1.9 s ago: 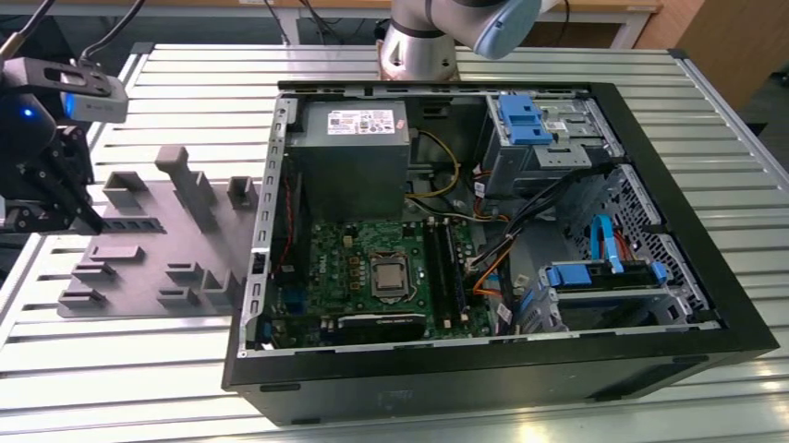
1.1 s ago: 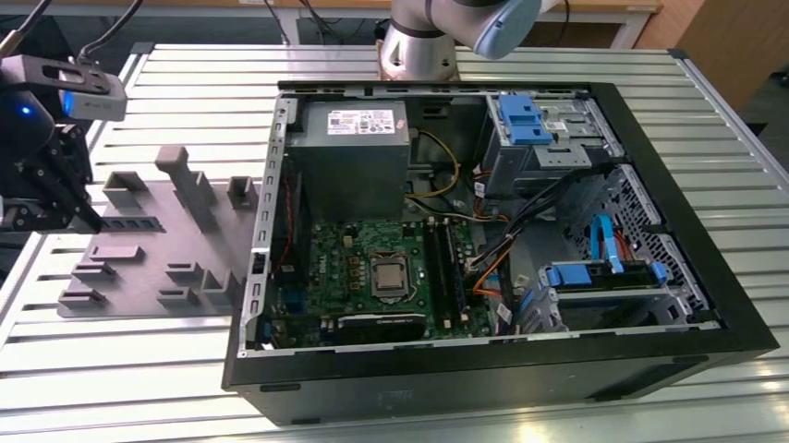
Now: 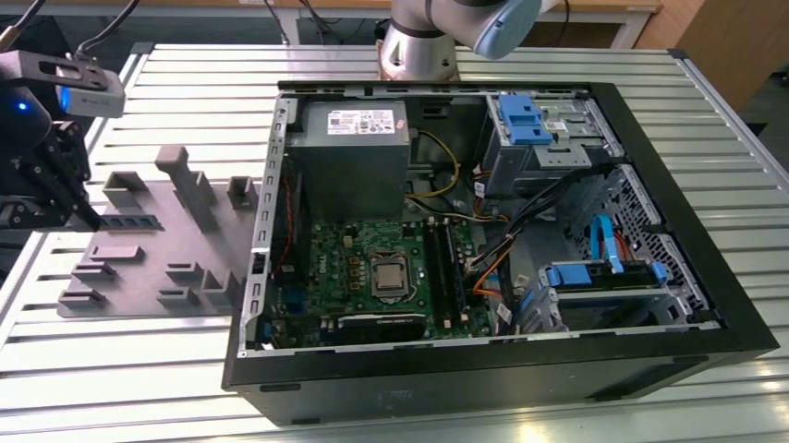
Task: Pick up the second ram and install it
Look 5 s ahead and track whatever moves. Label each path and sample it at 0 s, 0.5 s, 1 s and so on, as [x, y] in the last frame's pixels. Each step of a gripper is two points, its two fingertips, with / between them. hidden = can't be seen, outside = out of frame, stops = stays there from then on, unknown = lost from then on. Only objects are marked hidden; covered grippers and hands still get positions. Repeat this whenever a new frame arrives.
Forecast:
RAM stick: [96, 223] [96, 222] [95, 221] [94, 220] [91, 218] [90, 216] [89, 215] stops

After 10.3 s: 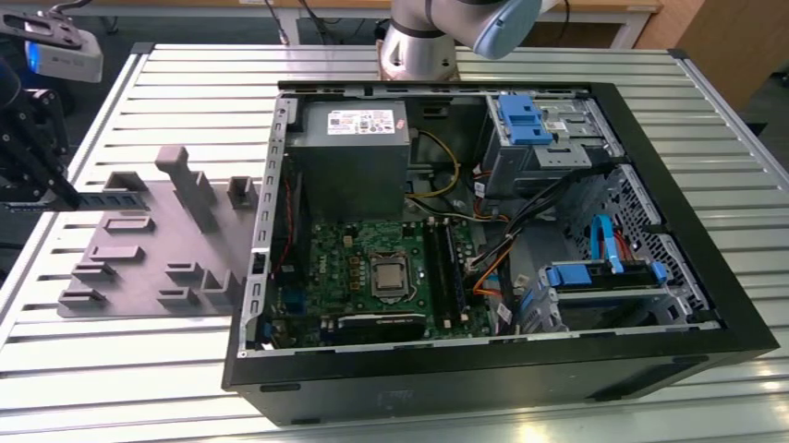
RAM stick: [75, 202] [73, 199] [72, 197] [70, 195] [67, 193] [63, 190] [60, 187] [57, 184] [54, 181] [50, 176] [45, 172]
gripper: [76, 209]/[75, 212] [74, 207]/[73, 210] [73, 206]/[71, 209] [71, 204]/[70, 207] [69, 202]/[67, 205] [65, 198]/[64, 201] [63, 196]/[62, 199] [61, 194]/[59, 197] [57, 190]/[56, 193] [53, 186]/[51, 189] [49, 182]/[48, 185]

